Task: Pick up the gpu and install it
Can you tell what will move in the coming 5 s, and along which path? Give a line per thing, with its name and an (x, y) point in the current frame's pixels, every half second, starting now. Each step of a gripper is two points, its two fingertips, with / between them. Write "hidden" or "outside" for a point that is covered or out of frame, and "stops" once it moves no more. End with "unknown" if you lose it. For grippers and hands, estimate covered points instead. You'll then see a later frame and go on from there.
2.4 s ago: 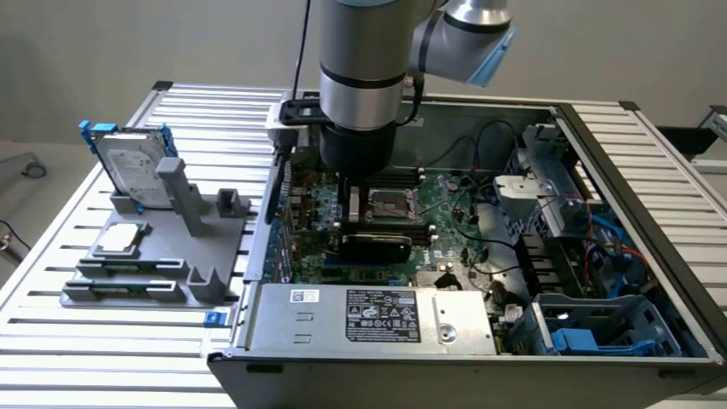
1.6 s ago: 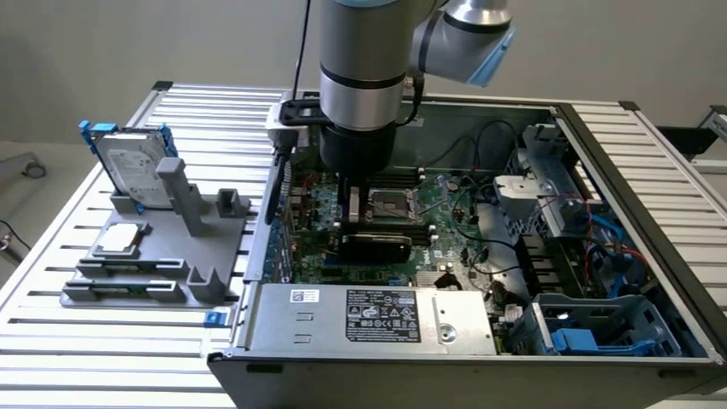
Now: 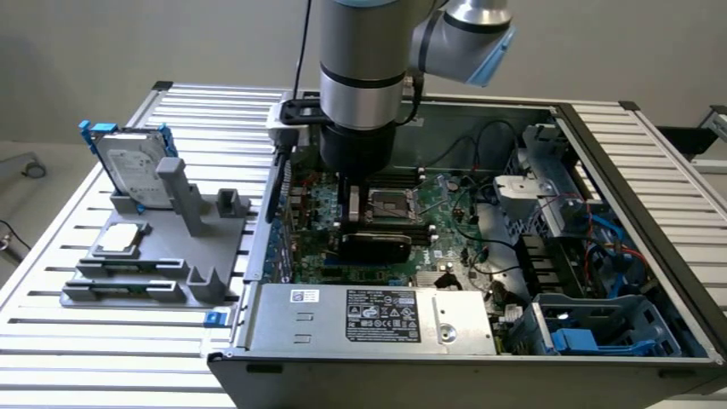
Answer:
gripper: (350, 228)/(350, 229) (350, 229)/(350, 229) (350, 229)/(350, 230) (350, 228)/(350, 228) (349, 220)/(349, 221) (345, 221)/(345, 221) (339, 222)/(339, 223) (333, 224)/(333, 224) (328, 226)/(328, 226) (324, 227)/(324, 227) (320, 227)/(320, 227)

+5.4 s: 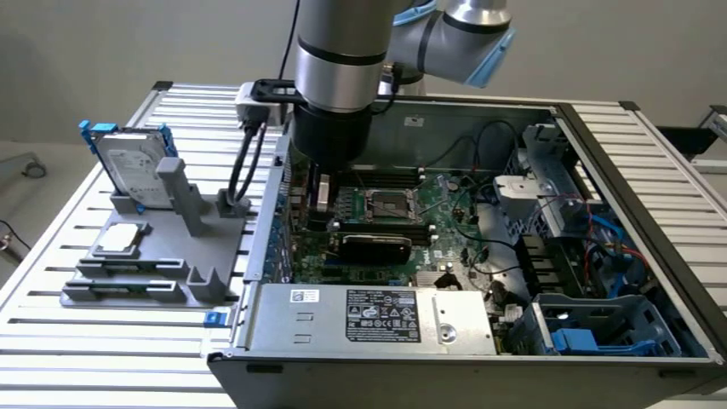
gripper: (318, 226)/(317, 227) (314, 226)/(314, 226) (311, 225)/(311, 225) (308, 224)/(308, 225) (305, 224)/(305, 224) (303, 223)/(303, 223) (301, 223)/(301, 223) stops

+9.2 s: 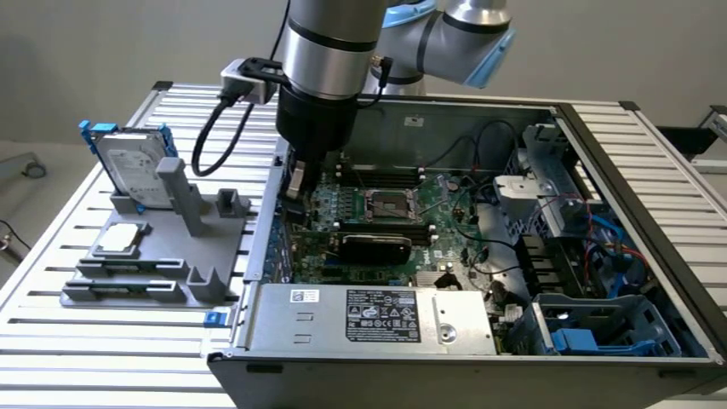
gripper: (296, 219)/(296, 219) (296, 218)/(296, 218) (295, 217)/(295, 218) (295, 216)/(294, 216) (295, 216)/(294, 216) (295, 218)/(295, 218) (296, 217)/(296, 218) (301, 212)/(301, 212) (308, 210)/(308, 211) (319, 212)/(319, 212) (330, 212)/(330, 213)

